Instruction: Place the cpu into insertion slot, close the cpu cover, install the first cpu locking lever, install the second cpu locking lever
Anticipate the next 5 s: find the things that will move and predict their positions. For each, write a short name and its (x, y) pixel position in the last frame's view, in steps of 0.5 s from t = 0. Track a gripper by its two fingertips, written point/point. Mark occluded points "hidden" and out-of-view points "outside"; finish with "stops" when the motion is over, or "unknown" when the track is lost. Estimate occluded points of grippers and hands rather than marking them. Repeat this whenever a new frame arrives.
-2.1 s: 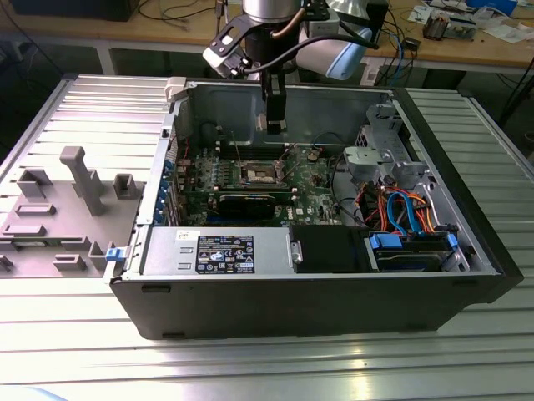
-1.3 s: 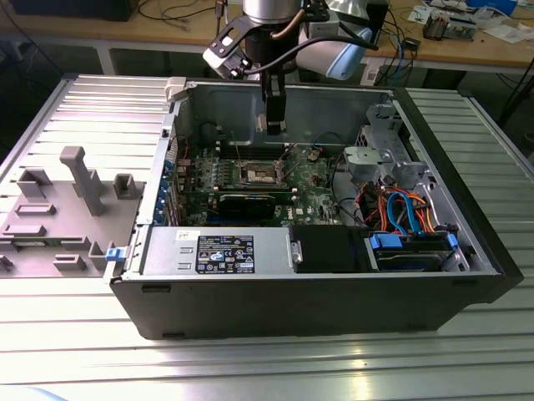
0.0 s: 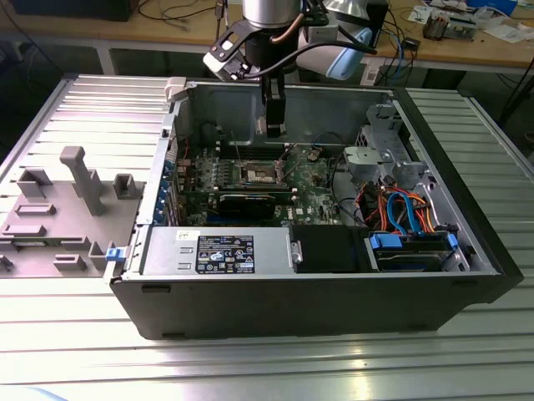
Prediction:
square silver CPU: (271, 127) (271, 129) (270, 130) (270, 130) (270, 130) (270, 131) (268, 136) (267, 140) stops
gripper: (273, 135)/(270, 119) (272, 137)/(270, 121) (272, 138)/(270, 121) (272, 138)/(270, 122) (272, 138)/(270, 122) (272, 140)/(270, 124) (269, 144)/(267, 128) (268, 149)/(266, 133) stops

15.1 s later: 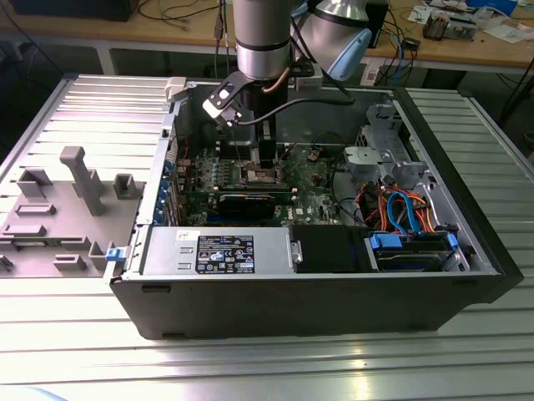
square silver CPU: (264, 158) (264, 159) (264, 161) (264, 163) (264, 166) (264, 168) (264, 168) (263, 169) stops
gripper: (266, 166)/(264, 150) (266, 168)/(264, 152) (266, 169)/(264, 153) (265, 172)/(263, 156) (265, 175)/(263, 159) (265, 175)/(263, 159) (265, 177)/(263, 161) (263, 178)/(262, 162) stops

